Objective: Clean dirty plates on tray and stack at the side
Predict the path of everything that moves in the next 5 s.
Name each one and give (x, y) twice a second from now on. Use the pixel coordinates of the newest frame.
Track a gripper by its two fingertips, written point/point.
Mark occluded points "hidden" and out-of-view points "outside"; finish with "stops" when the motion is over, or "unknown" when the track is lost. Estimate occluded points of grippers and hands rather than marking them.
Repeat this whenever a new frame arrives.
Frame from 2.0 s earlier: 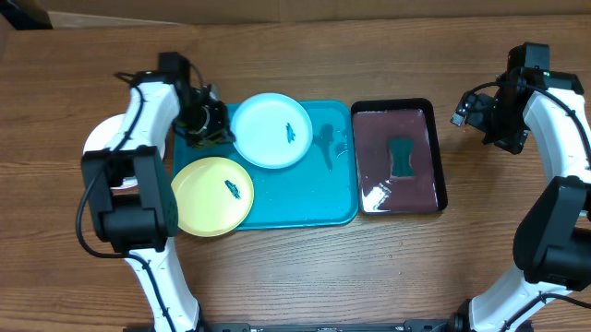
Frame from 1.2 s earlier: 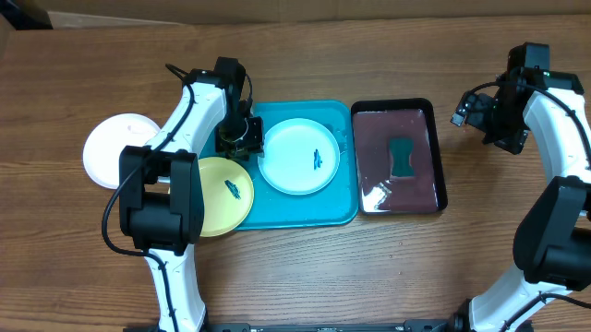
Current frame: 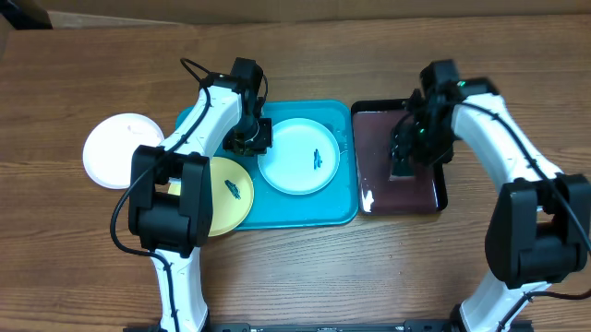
robot's right gripper: (391, 161)/(420, 161) (397, 182)/(408, 182) (391, 163)/(415, 163) (388, 165)/(411, 166) (391, 167)/(407, 167) (384, 159)/(410, 160) (384, 153)/(412, 153) (388, 156)/(410, 157) (391, 166)/(413, 166) (385, 170)/(406, 169) (388, 171)/(406, 169)

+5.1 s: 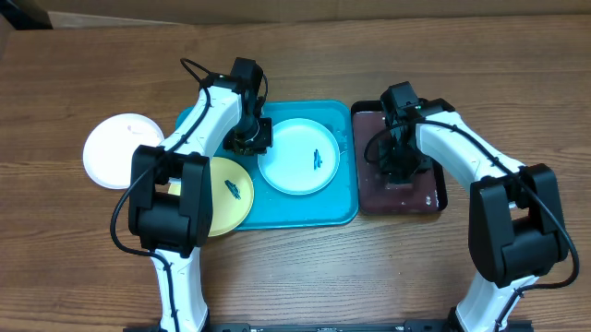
green sponge: (400, 165) (399, 159) (400, 154) (401, 152) (402, 150) (398, 153) (393, 159) stops
robot's right gripper: (388, 170)/(406, 169) (398, 169)/(398, 169) (399, 155)/(400, 155) (401, 152)/(401, 152) (400, 149)/(400, 149) (395, 155)/(398, 155) (393, 156)/(400, 156) (381, 167)/(403, 165) (379, 161)/(401, 160) (380, 163)/(396, 162) (379, 165)/(396, 164)

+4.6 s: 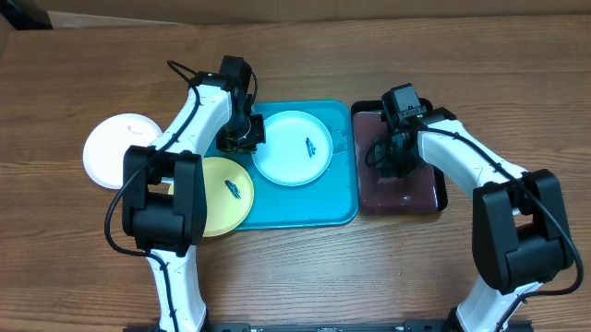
light blue plate: (292, 148) (292, 148) (292, 148) (292, 148) (292, 148) (292, 147) (293, 146) (293, 146) (293, 146) (301, 145) (305, 148)
green sponge: (390, 163) (391, 160) (392, 158) (393, 143) (395, 146) (396, 147) (397, 157) (399, 147) (398, 159) (389, 137) (389, 130)
robot's left gripper: (252, 151)/(254, 151) (252, 151)/(254, 151) (250, 151)/(256, 150) (251, 149)/(256, 148) (251, 150)/(255, 149) (252, 149)/(254, 149) (253, 149)/(253, 149) (251, 149)/(256, 148) (252, 149)/(255, 148) (262, 148)/(262, 148) (268, 152)/(268, 152)
robot's right gripper: (382, 163)/(392, 162) (382, 164)/(394, 164) (392, 152)/(392, 152) (393, 141)/(393, 141) (394, 144)/(394, 144) (394, 145)/(394, 145) (391, 153)/(391, 153) (397, 144)/(397, 144) (395, 156)/(395, 156) (387, 133)/(387, 133) (388, 151)/(388, 151)

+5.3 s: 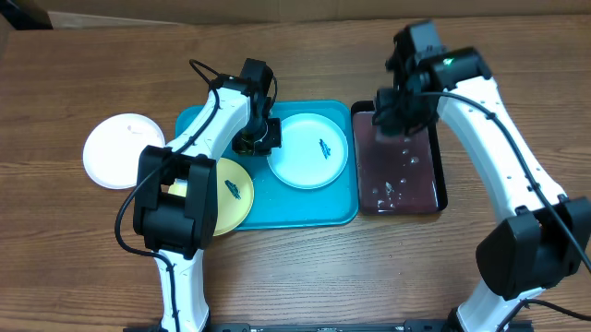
green sponge: (389, 125) (323, 126) (323, 149) (330, 157) (331, 158) (301, 162) (330, 129) (385, 132) (402, 152) stops
robot's right gripper: (387, 118)/(387, 118) (324, 121)/(324, 121) (333, 141)/(333, 141) (334, 149)/(334, 149) (328, 153)/(328, 153) (296, 164)/(297, 164) (335, 126)/(335, 126) (389, 133)/(389, 133) (399, 153)/(405, 153) (416, 125)/(450, 130) (461, 119)/(502, 133)

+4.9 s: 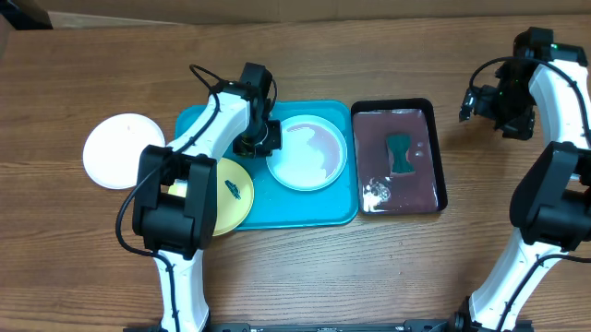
light blue plate: (307, 152) (317, 114) (333, 83) (368, 82) (400, 82) (400, 84) (390, 95) (325, 116) (170, 112) (88, 147) (112, 144)
robot's left gripper: (269, 155)/(269, 155) (263, 116)/(264, 116) (302, 79)/(302, 79) (359, 85)/(359, 85) (379, 76)/(379, 76) (379, 73)/(379, 73) (365, 90)/(365, 91) (281, 113)/(281, 113) (131, 138)/(131, 138) (57, 177)/(57, 177) (79, 170)/(85, 163)

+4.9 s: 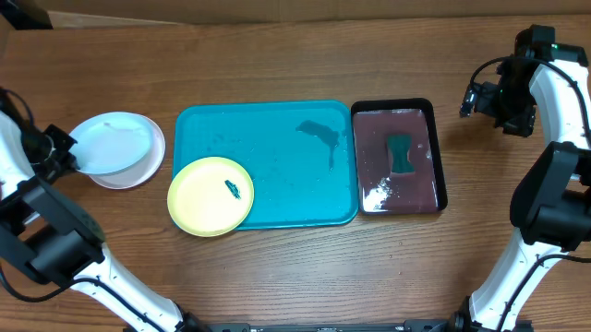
light blue plate: (110, 143) (120, 148) stops
yellow plate: (211, 196) (211, 196) (211, 196) (211, 196) (232, 186) (267, 168) (281, 163) (281, 164) (278, 166) stops
robot's left gripper: (78, 169)/(78, 169) (94, 182)/(112, 162) (152, 172)/(173, 162) (166, 218)/(185, 209) (181, 219)/(182, 219) (229, 180)/(229, 180) (243, 179)/(243, 178) (236, 179)/(243, 175) (236, 183)/(242, 180) stops
robot's right gripper: (461, 117)/(503, 131) (461, 117)/(503, 131) (461, 117)/(503, 131) (461, 117)/(503, 131) (461, 117)/(503, 131) (461, 117)/(503, 131) (461, 117)/(503, 131) (463, 105)/(504, 119) (425, 94)/(449, 116) (395, 124)/(435, 133) (389, 149)/(428, 148)

